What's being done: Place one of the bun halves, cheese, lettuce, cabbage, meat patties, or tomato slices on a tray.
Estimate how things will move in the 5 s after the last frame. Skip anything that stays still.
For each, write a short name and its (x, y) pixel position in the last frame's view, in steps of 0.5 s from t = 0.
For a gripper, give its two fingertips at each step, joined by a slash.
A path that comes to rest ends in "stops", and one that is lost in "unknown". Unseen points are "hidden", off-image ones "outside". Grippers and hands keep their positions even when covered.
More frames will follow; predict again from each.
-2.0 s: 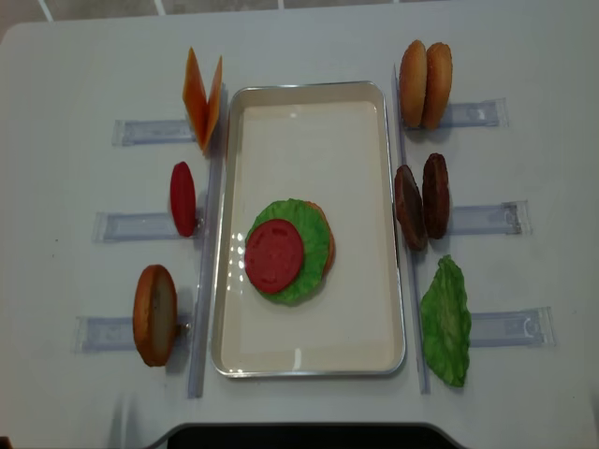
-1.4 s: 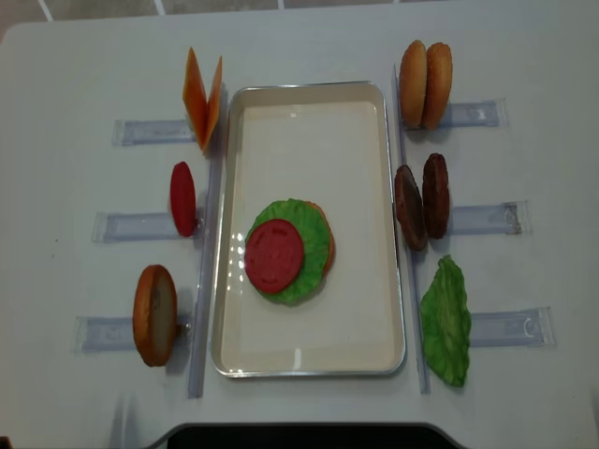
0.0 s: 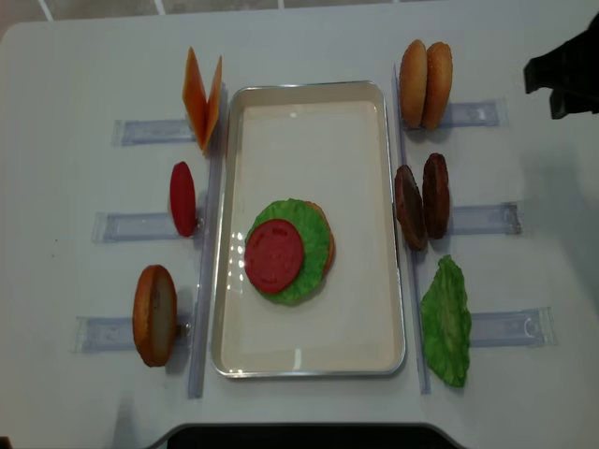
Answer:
brown meat patty: (410, 208) (410, 208) (410, 208) (410, 208) (410, 208) (410, 208) (412, 201) (381, 188) (287, 181) (272, 193) (277, 225)
black robot gripper: (557, 116)/(597, 110) (441, 145)/(481, 136) (380, 190)/(422, 181) (369, 203)/(417, 192) (371, 207)/(419, 196) (377, 212)/(418, 200) (396, 197)/(413, 191) (369, 178)/(379, 172) (287, 164)/(283, 158) (277, 176)/(269, 170) (283, 208)/(275, 201)

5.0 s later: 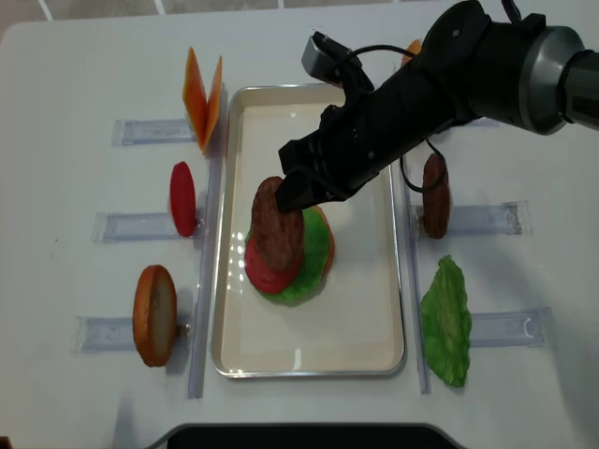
brown meat patty: (277, 225) (266, 234) (271, 237) (272, 234) (274, 246) (280, 243) (286, 245) stops
black robot gripper: (283, 208)/(275, 201) (271, 221)/(264, 214) (274, 224)/(268, 217) (276, 221)/(268, 215) (284, 236)/(277, 228) (298, 222)/(294, 216) (339, 153)/(348, 145) outside outside outside outside

